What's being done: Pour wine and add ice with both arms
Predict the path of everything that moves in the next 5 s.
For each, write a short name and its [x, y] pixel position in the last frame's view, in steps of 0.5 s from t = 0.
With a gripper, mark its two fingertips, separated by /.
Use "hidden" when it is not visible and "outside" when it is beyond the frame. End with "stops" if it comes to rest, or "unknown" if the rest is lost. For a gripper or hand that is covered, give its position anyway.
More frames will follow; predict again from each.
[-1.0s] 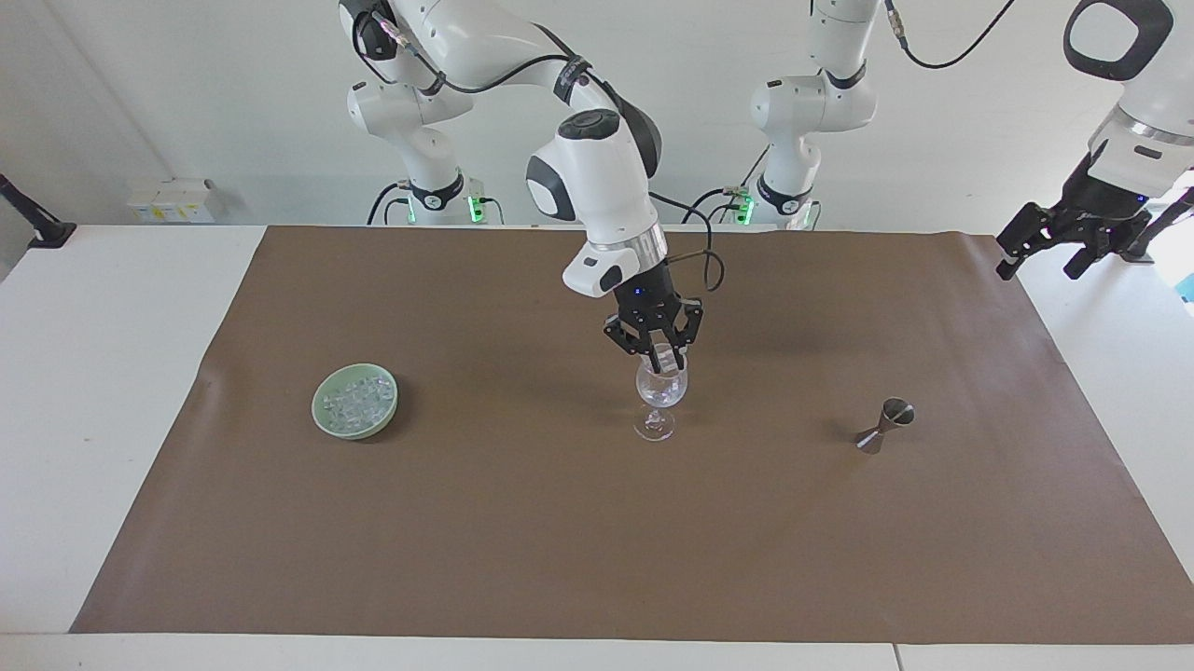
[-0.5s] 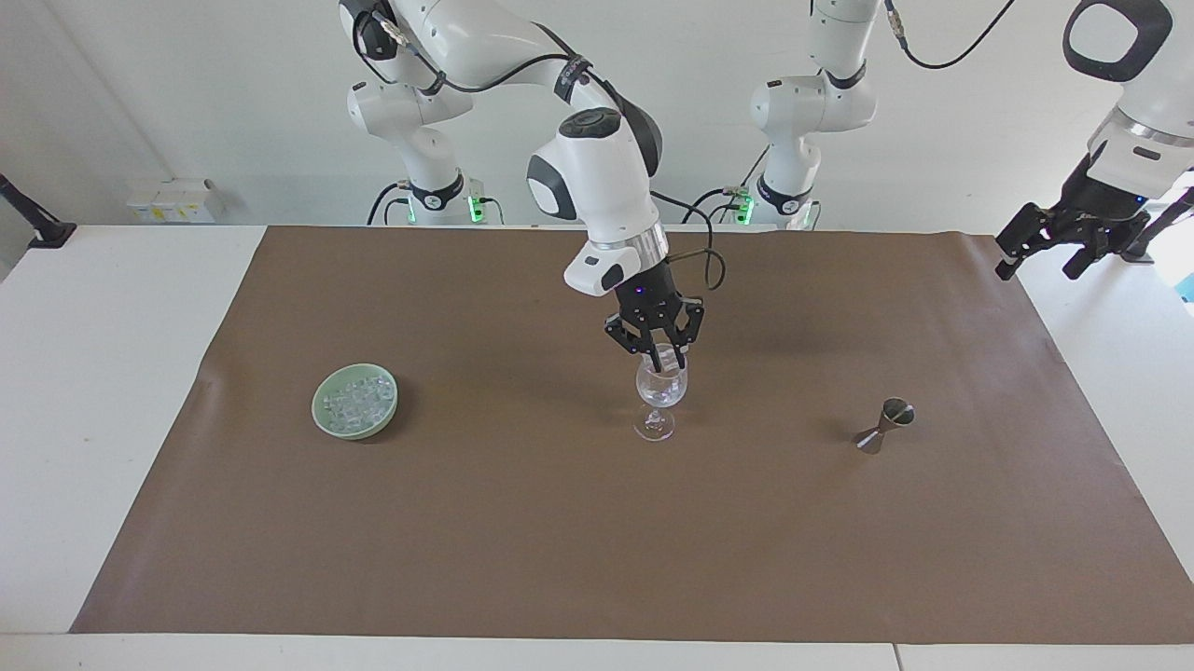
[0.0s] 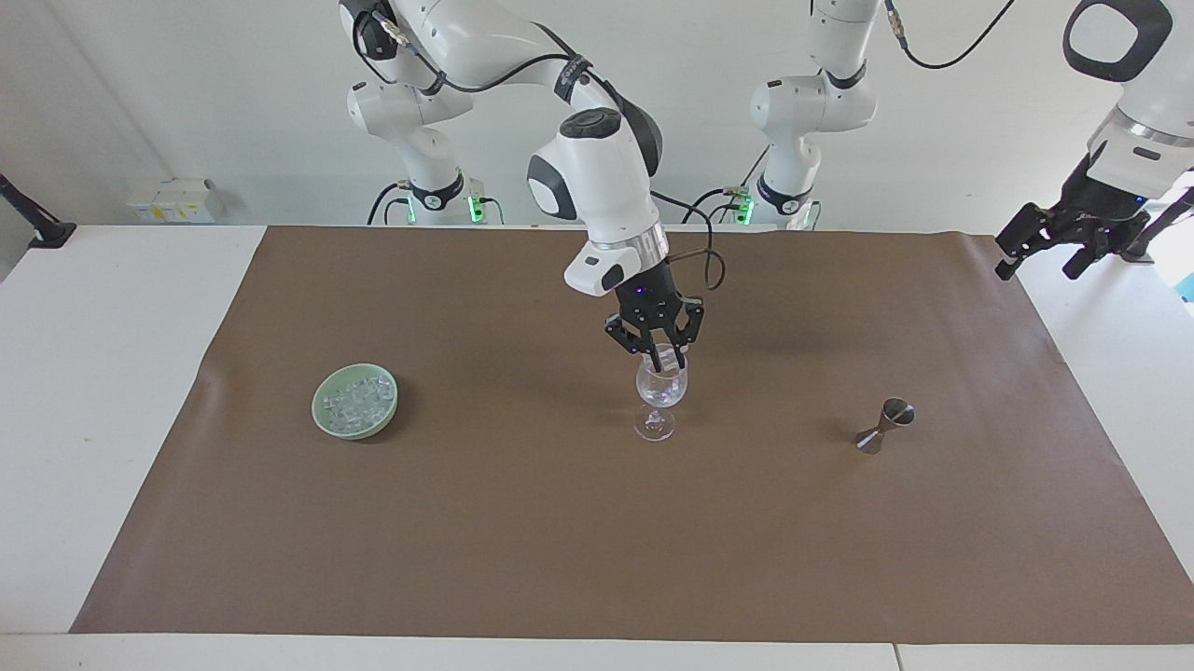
clear ice cube: [666, 360] [666, 360] [666, 360] [662, 381] stops
robot's right gripper: [661, 369]/[680, 366] [660, 369]/[681, 366] [660, 369]/[680, 366] [658, 369]/[681, 365] [651, 366]/[674, 362] [603, 354]/[630, 349] [468, 329]/[508, 325] [327, 328]/[382, 326] [269, 310]/[341, 310] [275, 290]/[344, 291] [271, 256]/[339, 259]

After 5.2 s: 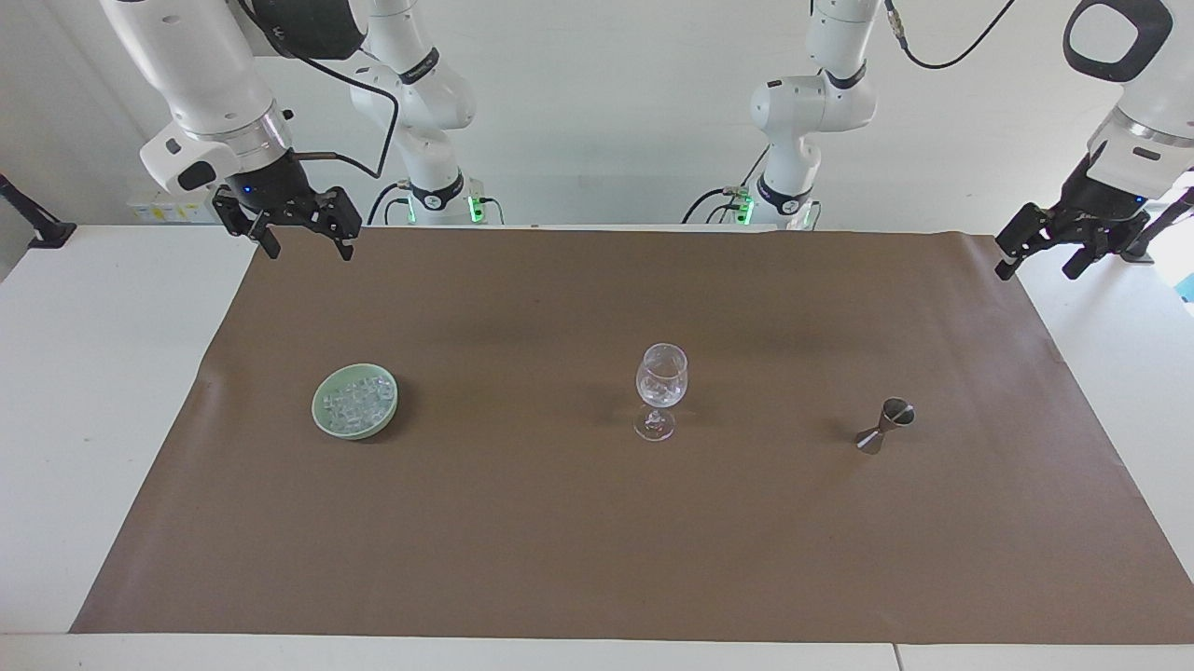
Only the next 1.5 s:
robot's right gripper: [278, 253]/[346, 255] [278, 252]/[346, 254] [265, 241]/[333, 244] [254, 237]/[322, 242]

